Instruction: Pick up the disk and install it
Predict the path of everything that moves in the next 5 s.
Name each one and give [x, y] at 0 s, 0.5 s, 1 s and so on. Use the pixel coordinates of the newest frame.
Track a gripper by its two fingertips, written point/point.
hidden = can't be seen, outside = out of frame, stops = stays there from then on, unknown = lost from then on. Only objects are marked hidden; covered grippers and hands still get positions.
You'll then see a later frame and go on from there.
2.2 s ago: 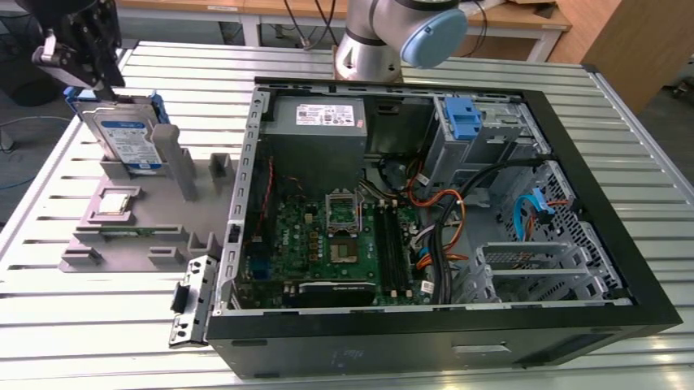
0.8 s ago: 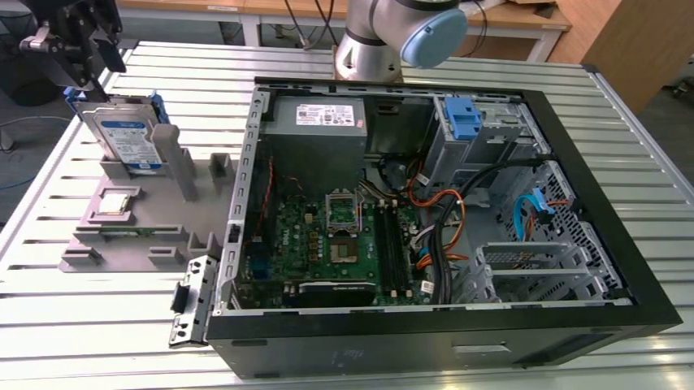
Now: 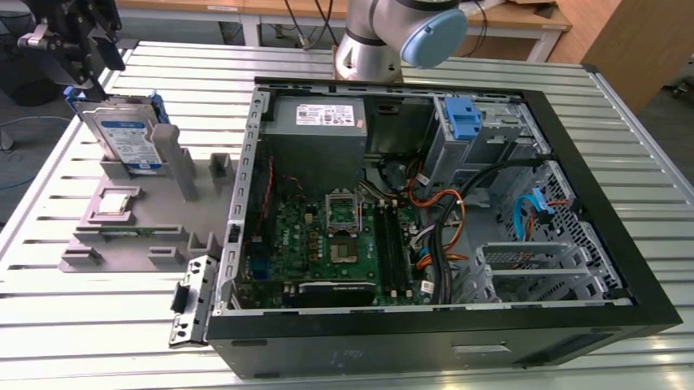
gripper: [115, 75]/[97, 103] [115, 76]/[98, 104] [116, 79]/[99, 107] [118, 84]/[102, 111] [120, 90]/[104, 117] [121, 93]/[106, 121] [124, 101]/[110, 129] stops

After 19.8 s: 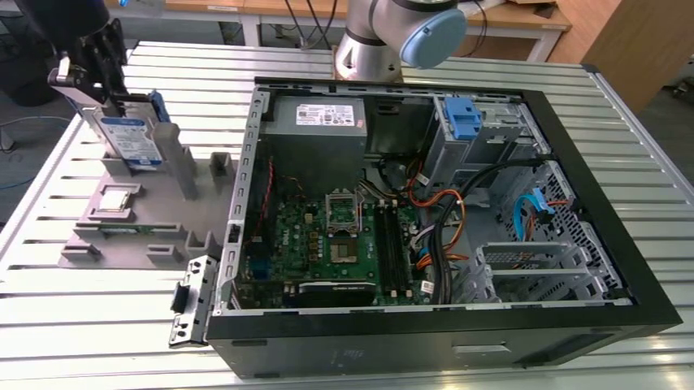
hard disk in blue caddy: [125, 128] [122, 121] [117, 112] [113, 105] [111, 101] [111, 101] [110, 100] [110, 100] [105, 91] [101, 82] [97, 74]
gripper: [120, 107]/[114, 120] [116, 99]/[109, 112] [111, 88]/[103, 101] [105, 77]/[97, 90] [104, 74]/[96, 87] [104, 74]/[96, 87] [104, 74]/[96, 87] [103, 73]/[95, 86] [99, 65]/[91, 78] [93, 53]/[84, 66] [87, 42]/[78, 54]

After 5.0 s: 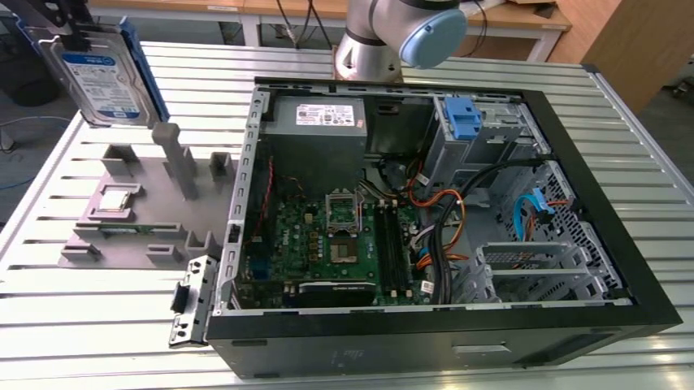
hard disk in blue caddy: [97, 74] [96, 72] [95, 71] [93, 65] [91, 61] [90, 60] [89, 58] [88, 57] [87, 55] [85, 51] [83, 47]
gripper: [87, 42]/[78, 54] [87, 41]/[78, 54] [86, 39]/[76, 51] [82, 31]/[72, 44] [80, 28]/[71, 41] [79, 26]/[70, 39] [77, 22]/[67, 34] [77, 22]/[67, 34] [76, 20]/[66, 32] [73, 13]/[63, 26] [69, 6]/[59, 19]

